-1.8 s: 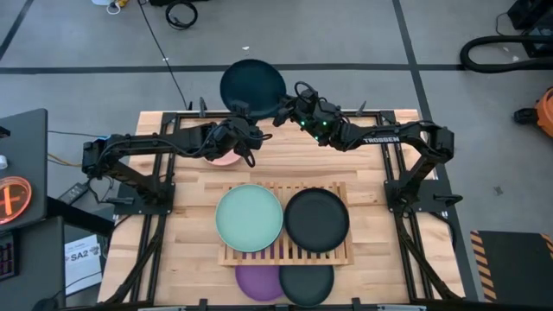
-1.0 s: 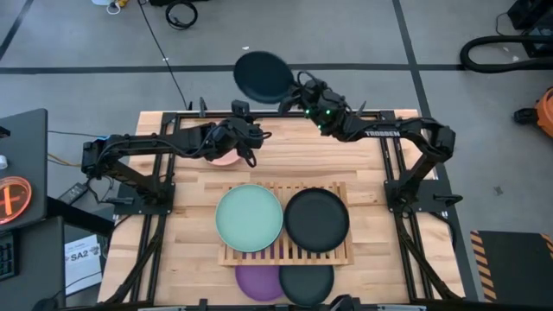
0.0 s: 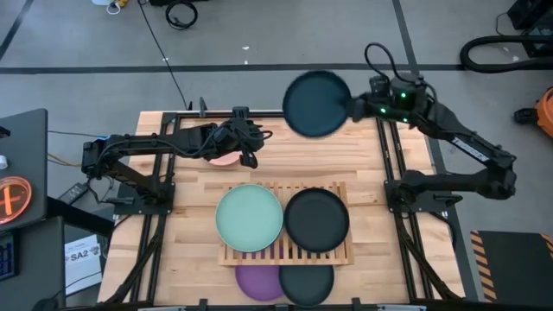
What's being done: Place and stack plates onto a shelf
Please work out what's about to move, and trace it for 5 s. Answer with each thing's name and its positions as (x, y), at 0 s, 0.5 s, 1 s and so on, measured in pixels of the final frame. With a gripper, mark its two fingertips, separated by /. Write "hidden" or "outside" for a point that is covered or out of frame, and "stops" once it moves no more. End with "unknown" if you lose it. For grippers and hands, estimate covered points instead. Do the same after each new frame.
dark teal plate: (317, 104) (317, 162) (319, 192) (320, 216) stops
robot's right gripper: (337, 101)/(338, 100) (334, 151)/(334, 151) (332, 185)/(332, 185) (331, 197)/(331, 196) (330, 198)/(331, 197) (330, 198)/(331, 197) (329, 198)/(331, 196) (328, 196)/(330, 193) (328, 197)/(330, 192) (328, 196)/(329, 189) (327, 190)/(327, 181)

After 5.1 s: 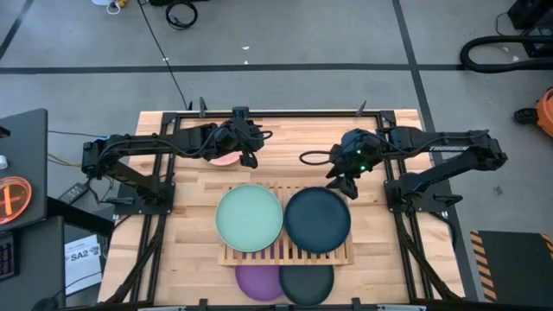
robot's left gripper: (262, 126)/(263, 134) (269, 122)/(271, 131) (282, 153)/(284, 162) (264, 217)/(265, 228) (249, 264)/(245, 275) (248, 292)/(244, 303) (249, 309)/outside outside (244, 307)/outside (243, 301)/(240, 309) (247, 292)/(245, 300)
robot's right gripper: (326, 188)/(327, 179) (327, 177)/(327, 167) (327, 179)/(327, 168) (329, 187)/(327, 176) (329, 187)/(327, 176) (329, 187)/(327, 176) (328, 187)/(327, 176) (328, 188)/(327, 176) (327, 187)/(325, 176) stops

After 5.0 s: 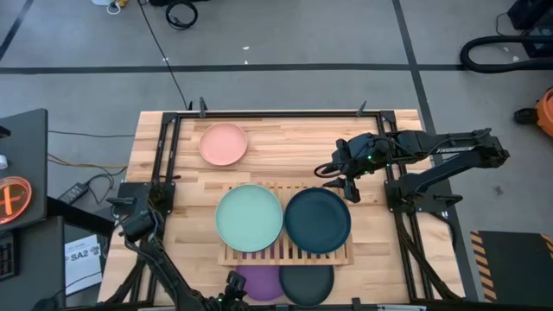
purple plate: (262, 275) (262, 275) (262, 275) (262, 275) (262, 275) (261, 274) (258, 274) (258, 283) (255, 286) (250, 292) (253, 309)
dark gray plate: (306, 279) (306, 279) (306, 279) (306, 279) (306, 279) (306, 279) (308, 278) (313, 282) (315, 286) stops
robot's left gripper: (247, 292)/(245, 300) (246, 290)/(244, 298) (249, 288)/(245, 296) (251, 288)/(247, 295) (251, 288)/(247, 295) (249, 290)/(248, 292) (248, 294)/(248, 295) (247, 306)/(247, 307) outside outside outside

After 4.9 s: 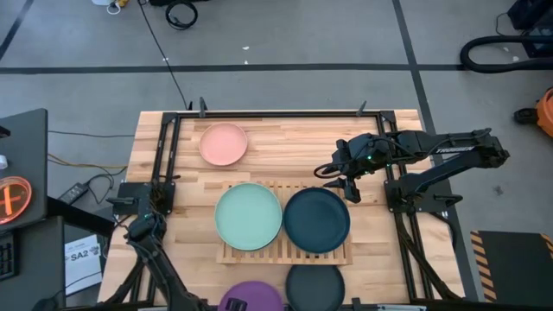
purple plate: (251, 309) (264, 309) (270, 309) (263, 279) (254, 233) (251, 220) stops
robot's left gripper: outside outside outside outside (235, 265)/(234, 266) (239, 247)/(239, 247) (238, 244)/(238, 245) (239, 242)/(238, 246) (239, 238)/(238, 248) stops

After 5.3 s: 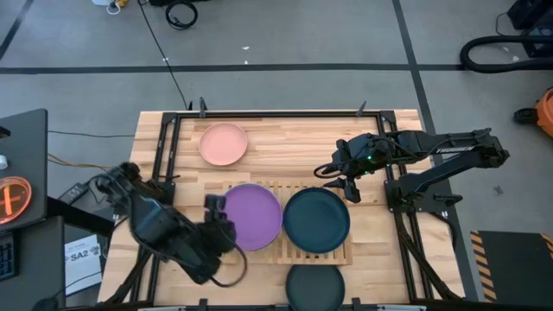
robot's left gripper: (234, 225)/(232, 238) (215, 199)/(216, 212) (202, 190)/(204, 201) (202, 211)/(198, 222) stops
robot's right gripper: (324, 186)/(322, 175) (324, 186)/(322, 175) (324, 186)/(322, 175) (314, 187)/(311, 175) (323, 208)/(316, 197) (347, 255)/(340, 240) (346, 308)/(338, 292) outside outside outside/(347, 309) outside

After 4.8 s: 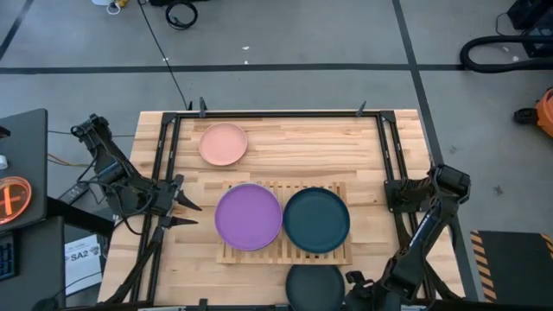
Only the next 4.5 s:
robot's right gripper: outside outside outside/(338, 306) (342, 309)/(338, 304) (343, 307)/(339, 300) (345, 303)/(340, 297) (345, 299)/(340, 293) (345, 299)/(343, 296) (341, 309)/(340, 308) outside

